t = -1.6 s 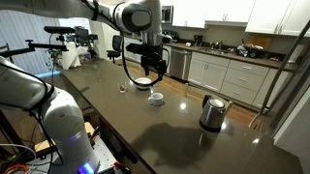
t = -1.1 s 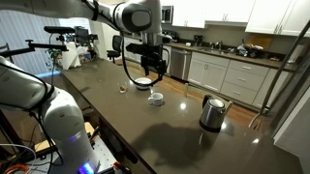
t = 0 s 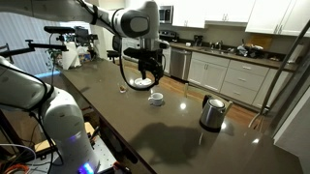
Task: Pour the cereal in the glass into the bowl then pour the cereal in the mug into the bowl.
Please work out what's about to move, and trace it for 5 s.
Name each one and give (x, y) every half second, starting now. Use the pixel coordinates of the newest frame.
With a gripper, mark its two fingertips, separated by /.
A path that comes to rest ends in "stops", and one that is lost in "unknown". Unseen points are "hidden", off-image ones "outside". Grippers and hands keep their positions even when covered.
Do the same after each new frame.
gripper: (156, 85)/(145, 80) (134, 96)/(127, 88) (120, 97)/(118, 87) (118, 98)/(119, 88) (119, 98)/(121, 88) (116, 96)/(119, 86) (114, 92)/(118, 83) (117, 92)/(123, 85) (119, 91)/(125, 84) (118, 90)/(125, 83) (119, 88)/(127, 82)

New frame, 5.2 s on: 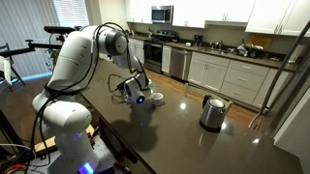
clear drinking glass: (123, 87) (123, 87) (123, 87) (123, 87) (123, 87) hidden hidden (124, 83) (125, 81) (128, 78) (131, 77)
gripper: (120, 87)/(128, 82) (122, 87)/(131, 84) (121, 87)/(130, 84) (117, 85)/(126, 82) (115, 84)/(124, 82) (113, 85)/(122, 83) (112, 85)/(120, 83) (113, 82)/(120, 80) (114, 78)/(121, 75) (116, 77)/(123, 73) (120, 76)/(126, 71)

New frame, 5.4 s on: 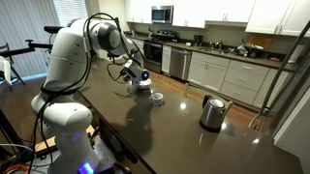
clear drinking glass: (134, 77) (136, 77) (137, 77) (138, 77) (140, 77) (144, 77) (145, 77) (145, 77) (144, 76) (145, 75) (148, 75)
gripper: (124, 78)/(130, 72) (126, 79)/(131, 73) (128, 77)/(132, 71) (129, 79)/(132, 72) (129, 80)/(132, 73) (140, 83)/(142, 76) (142, 82)/(143, 75) (142, 82)/(143, 75) (141, 83)/(142, 76) (140, 82)/(140, 74) (145, 80)/(144, 73)

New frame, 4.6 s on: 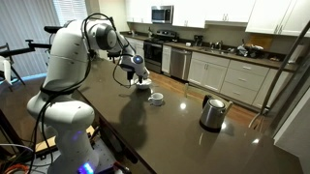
clear drinking glass: (145, 75) (148, 75) (149, 74) (149, 70) (149, 69) (150, 67) (149, 65) (148, 63) (147, 67) (147, 69) (147, 70)
cereal pieces: (146, 77) (150, 77) (150, 75) (150, 71) (150, 69) (151, 67) (150, 65) (148, 63) (148, 68) (148, 70) (148, 71)
gripper: (141, 81)/(141, 74) (146, 80)/(145, 73) (146, 80)/(145, 73) (146, 75)/(144, 68) (147, 73)/(144, 66) (148, 71)/(145, 64) (148, 70)/(145, 63) (146, 67)/(143, 60) (145, 73)/(143, 66) (145, 74)/(143, 67) (145, 75)/(143, 68)

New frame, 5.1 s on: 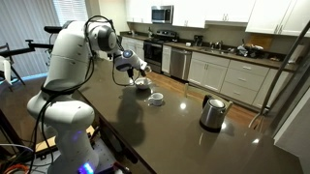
clear drinking glass: (147, 70) (147, 68) (147, 66) (147, 66) (147, 65) (146, 72) (147, 72) (146, 68) (144, 63) (144, 59) (144, 57)
cereal pieces: (148, 71) (147, 69) (147, 67) (148, 67) (148, 66) (147, 73) (148, 73) (146, 69) (144, 67) (143, 76) (141, 84)
gripper: (145, 75)/(143, 68) (144, 73)/(141, 67) (145, 70)/(142, 63) (144, 66)/(141, 59) (145, 70)/(142, 63) (144, 77)/(142, 71) (145, 79)/(143, 72) (144, 73)/(141, 66) (143, 68)/(140, 61) (145, 62)/(141, 56) (144, 62)/(140, 56)

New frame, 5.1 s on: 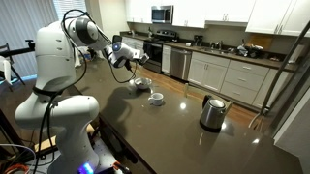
clear drinking glass: (144, 58) (144, 64) (143, 63) (141, 66) (140, 68) (138, 71) (134, 74) (132, 81) (130, 87) (125, 88) (123, 88)
gripper: (144, 64)/(140, 58) (143, 70)/(140, 63) (140, 68)/(139, 61) (136, 69)/(138, 62) (134, 72)/(137, 65) (130, 72)/(133, 65) (126, 73)/(131, 67) (124, 77)/(130, 72) (122, 80)/(128, 76) (119, 82)/(124, 79) (116, 83)/(122, 80)

